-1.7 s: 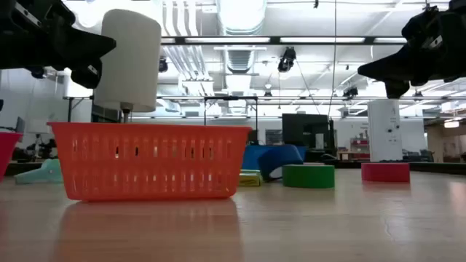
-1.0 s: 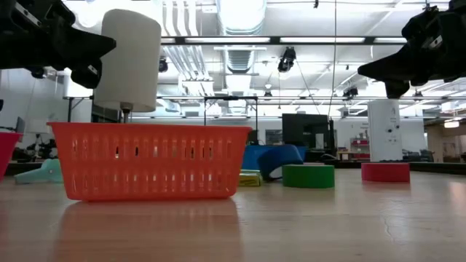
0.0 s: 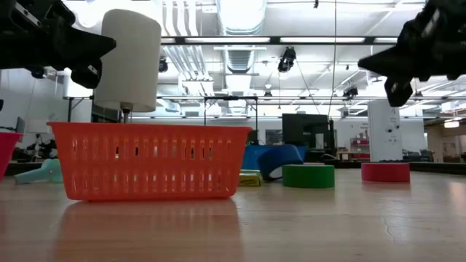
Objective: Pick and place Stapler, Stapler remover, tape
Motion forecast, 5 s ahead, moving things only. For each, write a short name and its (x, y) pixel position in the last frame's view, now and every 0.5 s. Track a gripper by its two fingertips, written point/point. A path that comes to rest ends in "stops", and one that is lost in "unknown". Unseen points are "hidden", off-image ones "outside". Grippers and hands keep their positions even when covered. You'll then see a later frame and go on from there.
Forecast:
red tape roll: (385, 172) (385, 172) (385, 172) (385, 172) (385, 172) (385, 172) (385, 172) (378, 169) (334, 139) (283, 115) (277, 134)
robot's right gripper: (359, 63)/(359, 63) (361, 27)/(361, 27) (361, 43)/(361, 43) (338, 77)/(338, 77) (367, 114)/(369, 115) (364, 119)/(378, 131) (383, 155)/(392, 159) (387, 179)/(393, 179) (336, 145)/(337, 145) (275, 108)/(277, 109) (278, 143)/(280, 143)

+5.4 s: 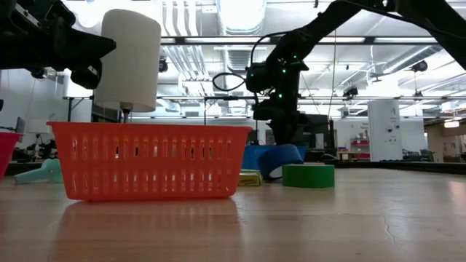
pink tape roll: (310, 171) (310, 171) (310, 171) (310, 171) (310, 171) (310, 171) (311, 169) (310, 164) (295, 145) (275, 126) (278, 138)
robot's right gripper: (280, 152)/(282, 152) (279, 152)/(283, 151) (274, 121)/(279, 123) (280, 108)/(280, 115) (310, 150)/(307, 154) (304, 158)/(304, 160) (301, 163)/(301, 163) (316, 175)/(315, 175) (292, 149)/(292, 149) (272, 122)/(273, 122) (276, 140)/(277, 140)

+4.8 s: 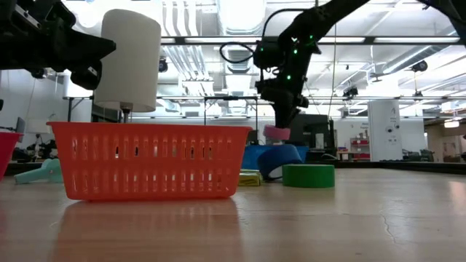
pink tape roll: (277, 132) (279, 146) hidden hidden hidden hidden hidden hidden hidden hidden hidden
blue tape roll: (281, 163) (281, 163) (281, 163) (281, 163) (282, 163) (284, 163) (287, 162) (287, 153) (276, 134) (261, 133) (260, 144)
robot's right gripper: (277, 134)/(279, 134) (280, 146)/(281, 145) (279, 146)/(282, 144) (270, 112)/(273, 118) (273, 95)/(268, 104) (281, 124)/(272, 132) (295, 161)/(288, 166) (293, 160)/(291, 161) (274, 129)/(274, 130) (248, 126)/(249, 126) (250, 142)/(252, 143)

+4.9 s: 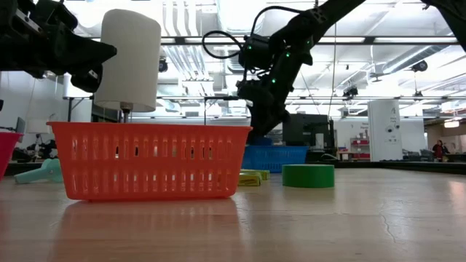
green tape roll: (308, 176) (308, 176) (308, 176) (308, 176) (308, 176) (308, 176) (308, 176) (308, 176) (312, 174) (316, 172) (296, 142)
robot's right gripper: (250, 142)/(252, 143) (249, 142)/(254, 143) (252, 141)/(259, 141) (261, 142)/(265, 142) (251, 126)/(252, 127) (270, 95)/(271, 99) (301, 120)/(298, 131) (297, 147)/(293, 151) (305, 166)/(301, 167) (310, 182)/(308, 182) (290, 143)/(289, 141)

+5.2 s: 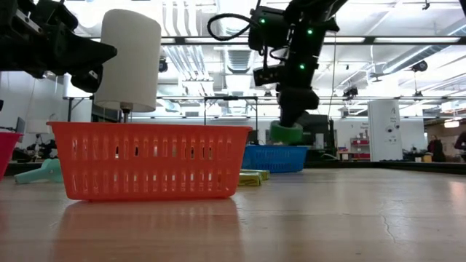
green tape roll: (286, 132) (268, 120) (273, 130) (271, 134) (271, 138) hidden hidden hidden hidden hidden hidden
robot's left gripper: (115, 58)/(114, 57) (115, 58)/(114, 57) (115, 58)/(114, 57) (115, 58)/(114, 57) (115, 58)/(114, 57) (115, 58)/(114, 57) (115, 58)/(114, 57) (115, 58)/(114, 57) (123, 35)/(123, 33) (122, 40)/(122, 38) (138, 34)/(138, 32)
robot's right gripper: (282, 132)/(282, 131) (267, 119)/(268, 118) (273, 131)/(274, 129) (270, 134)/(271, 132) (270, 136)/(273, 132) (271, 132)/(276, 127) (261, 114)/(268, 113) (240, 91)/(246, 98) (223, 74)/(230, 84) (222, 73)/(229, 82) (224, 68)/(227, 73)

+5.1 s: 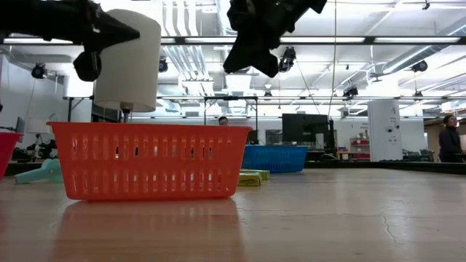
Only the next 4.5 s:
robot's left gripper: (143, 44)/(143, 42) (171, 60)/(171, 60) (205, 98)/(205, 92) (217, 135)/(216, 130) (221, 151)/(219, 151) (223, 163)/(219, 166) (228, 164)/(224, 168) (225, 169)/(223, 171) (219, 169)/(222, 167) (232, 148)/(245, 140)
robot's right gripper: (225, 68)/(226, 70) (252, 41)/(252, 41) (283, 47)/(283, 47) (282, 44)/(282, 44) (283, 44)/(283, 44) (283, 45)/(283, 45) (285, 52)/(285, 52) (286, 55)/(286, 55) stops

